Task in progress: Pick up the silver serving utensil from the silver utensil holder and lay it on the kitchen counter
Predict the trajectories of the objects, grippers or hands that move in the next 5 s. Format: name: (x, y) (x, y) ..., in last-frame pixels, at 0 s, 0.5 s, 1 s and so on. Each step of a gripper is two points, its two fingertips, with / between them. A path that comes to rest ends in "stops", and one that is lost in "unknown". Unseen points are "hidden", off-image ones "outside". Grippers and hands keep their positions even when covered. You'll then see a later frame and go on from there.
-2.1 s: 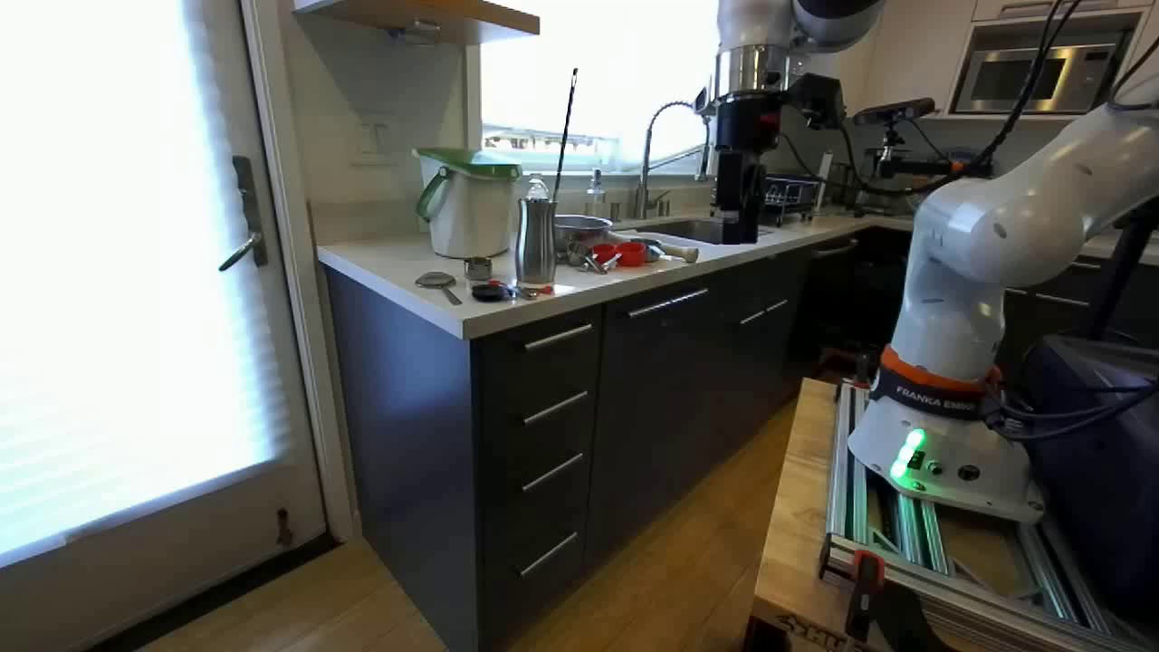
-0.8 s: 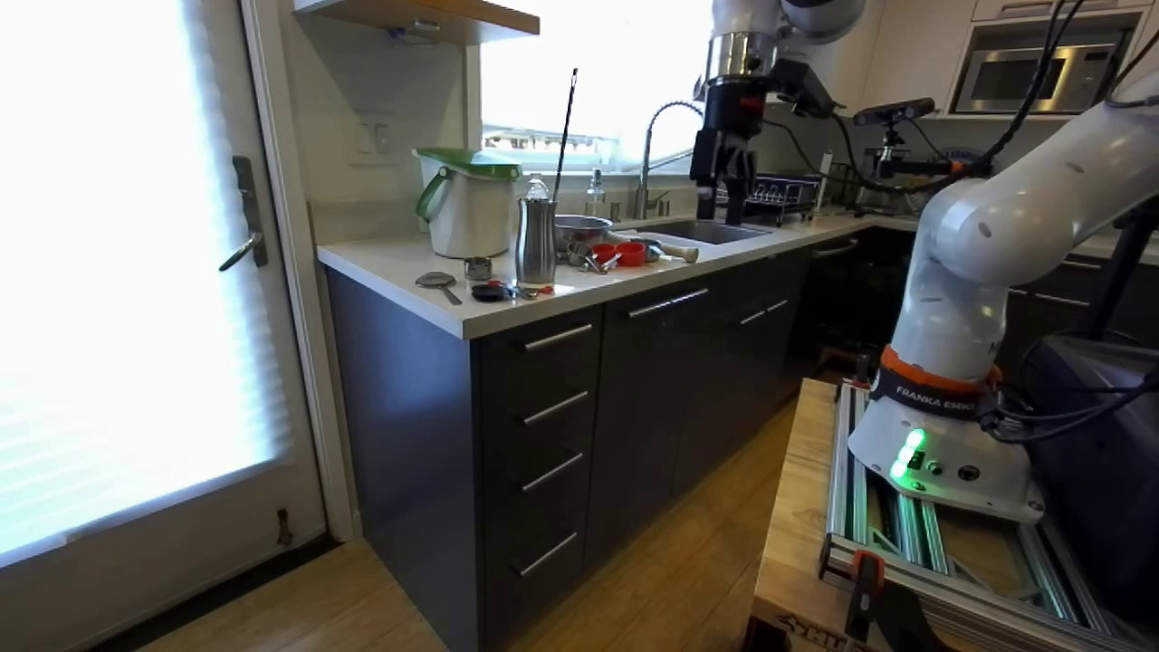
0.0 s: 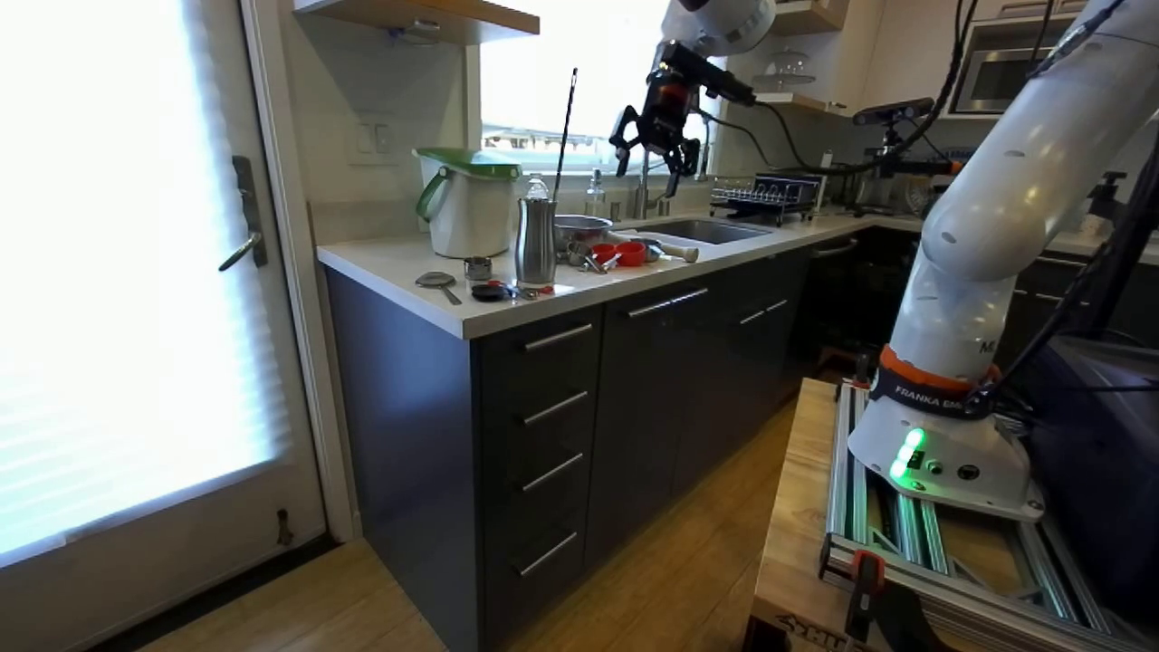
gripper: (669, 198)/(624, 179) (653, 190)/(608, 168) (650, 181)/(607, 157) (646, 178)/(605, 153) (624, 186)/(587, 162) (601, 188)/(565, 168) (581, 188)/(554, 173) (568, 192)/(551, 183) (562, 194)/(549, 187) (555, 190)/(554, 189) (554, 182)/(553, 182)

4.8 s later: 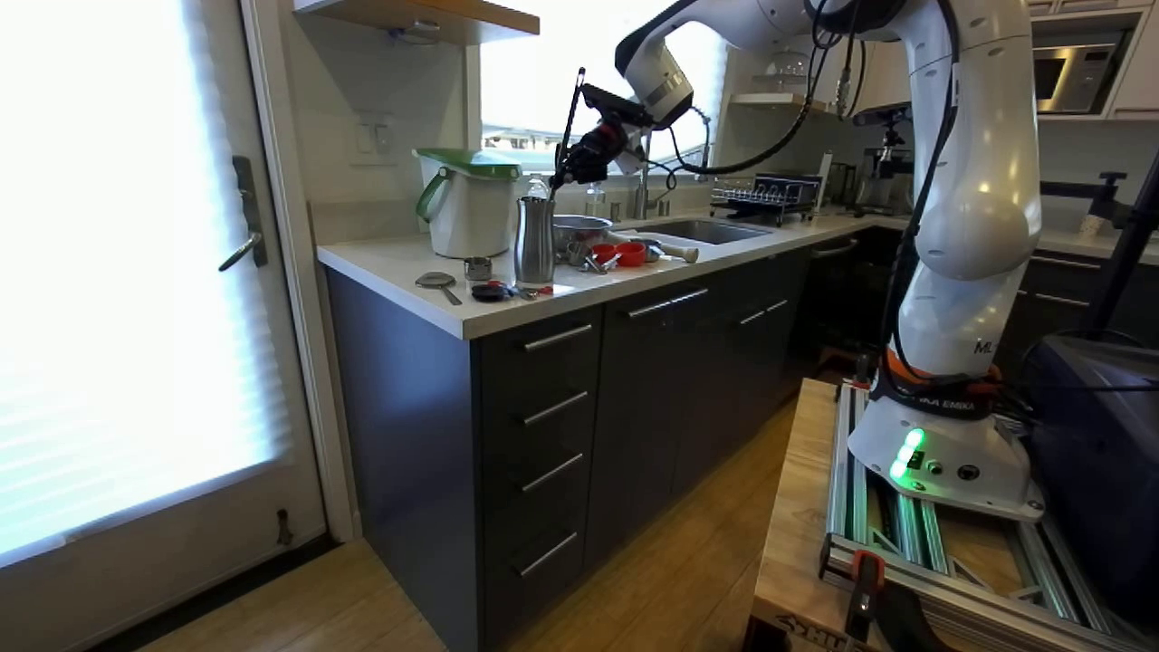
silver ladle: (560, 149) (556, 132) (528, 105) (494, 105) (462, 144) (449, 157) (446, 158) (437, 167) (432, 172) stops
gripper: (555, 188)/(554, 187) (551, 169)/(550, 168) (533, 134)/(532, 133) (484, 142)/(483, 141) (456, 185)/(455, 184) (452, 193)/(451, 192) (450, 193)/(448, 192) (440, 203)/(439, 202) (434, 209)/(434, 209) stops

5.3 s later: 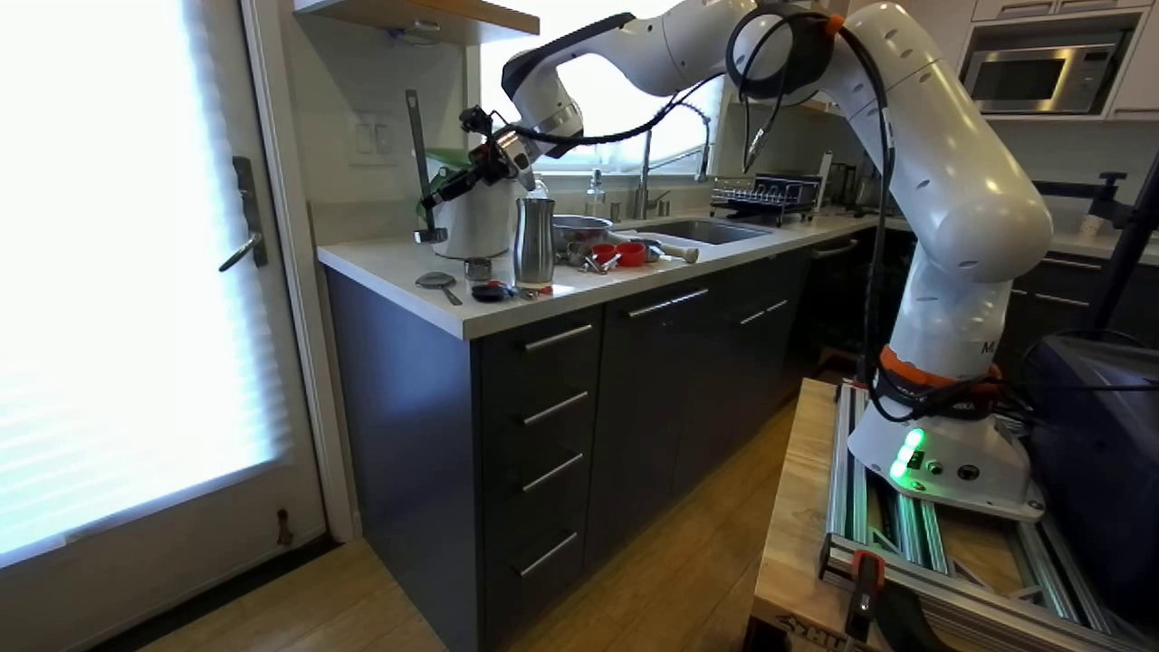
silver ladle: (424, 177) (417, 175) (411, 172) (410, 171) (415, 181) (417, 190) (416, 197) (414, 203) stops
gripper: (425, 208)/(425, 208) (415, 207)/(415, 206) (408, 202)/(409, 202) (405, 203)/(406, 203) (407, 205)/(408, 205) (417, 227)/(418, 226) (415, 232)/(416, 231) (410, 234)/(418, 232) (406, 231)/(426, 226) stops

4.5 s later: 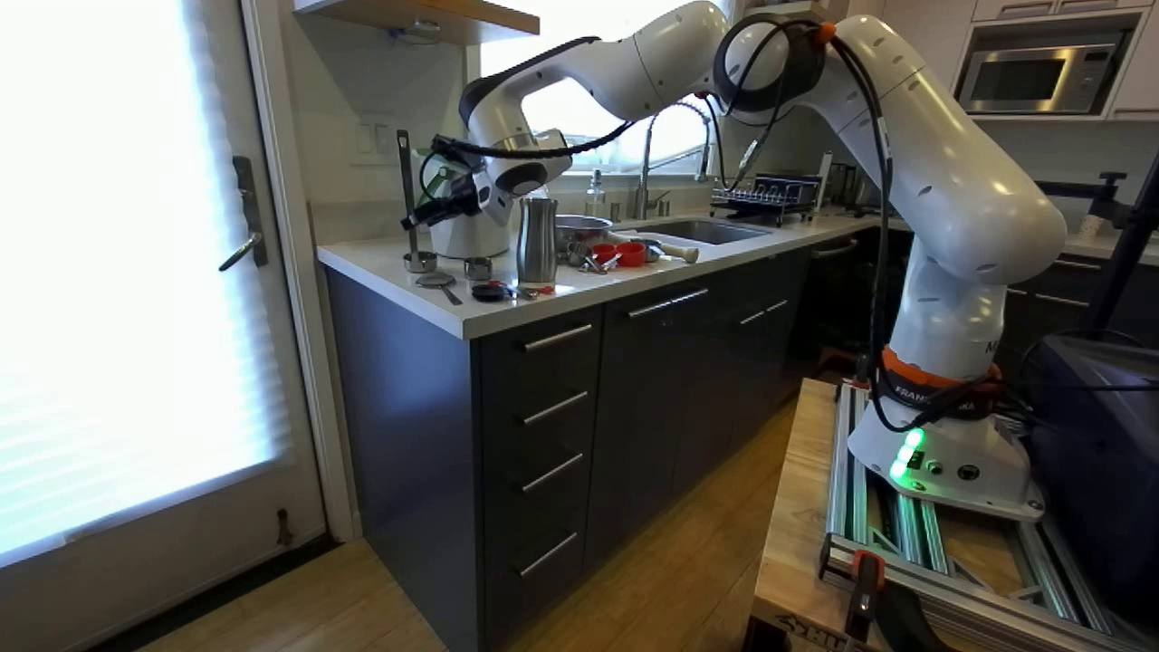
gripper: (405, 227)/(427, 222) (404, 225)/(426, 221) (401, 216)/(423, 211) (396, 205)/(418, 200) (394, 193)/(416, 189) (393, 184)/(415, 180) (391, 183)/(414, 179) (392, 189)/(414, 185) (391, 191)/(412, 187) (387, 190)/(408, 187) (388, 192)/(401, 190)

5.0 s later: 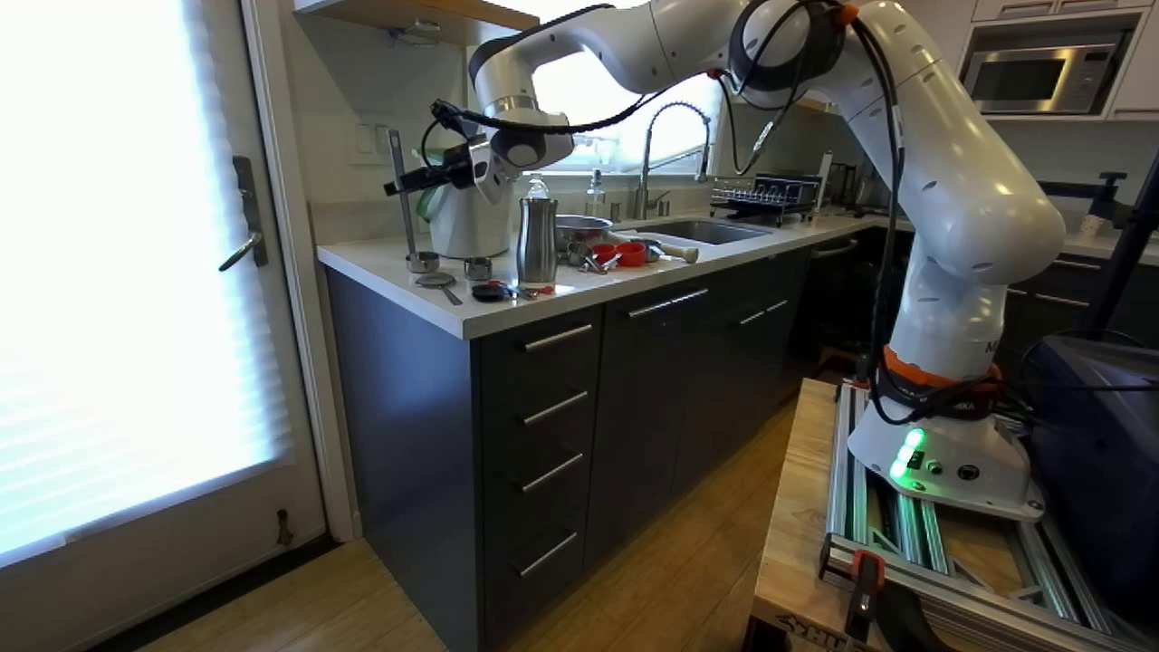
gripper: (388, 192)/(401, 190) (394, 189)/(396, 189) (391, 190)/(391, 190) (386, 197)/(386, 196) (391, 202)/(391, 201) (384, 210)/(384, 208) (380, 209)/(380, 208) (383, 209)/(382, 207) (381, 216)/(381, 214) stops

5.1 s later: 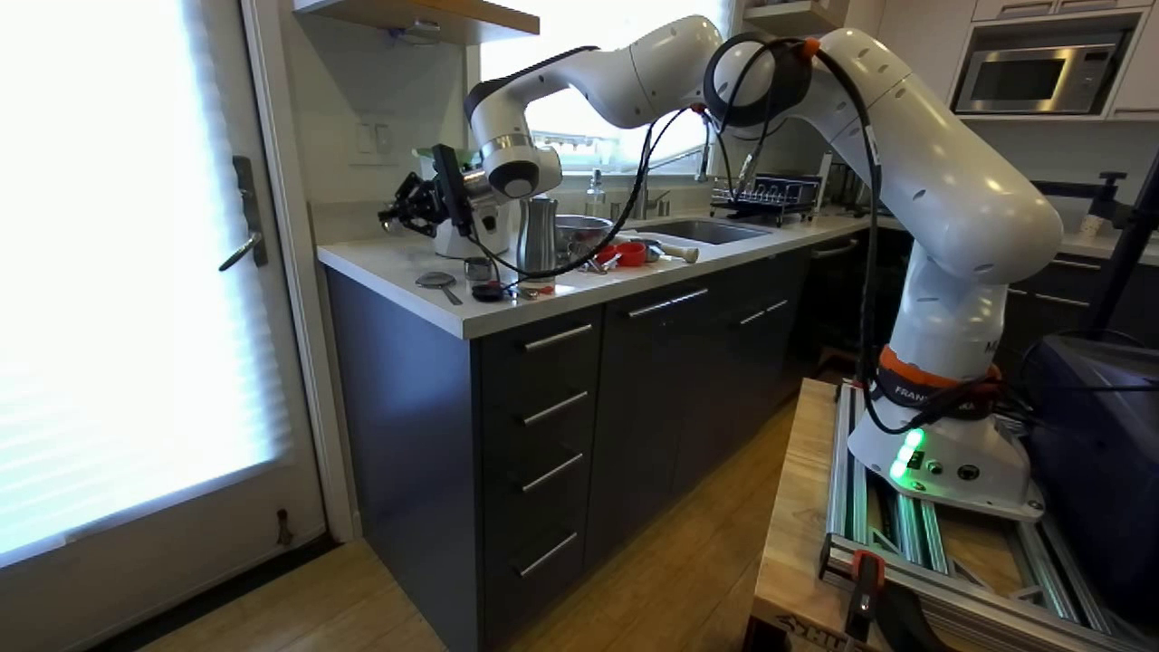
silver ladle: (393, 219) (393, 219) (393, 219) (393, 225) (393, 230) (394, 233) (397, 235) (402, 237) stops
gripper: (382, 221)/(381, 218) (381, 221)/(381, 219) (381, 221)/(380, 219) (378, 222)/(378, 220) (377, 223)/(377, 221) (378, 223)/(377, 221) (380, 231)/(376, 214) (389, 240)/(380, 202) (392, 241)/(383, 202) (399, 251)/(388, 212) (410, 264)/(394, 227)

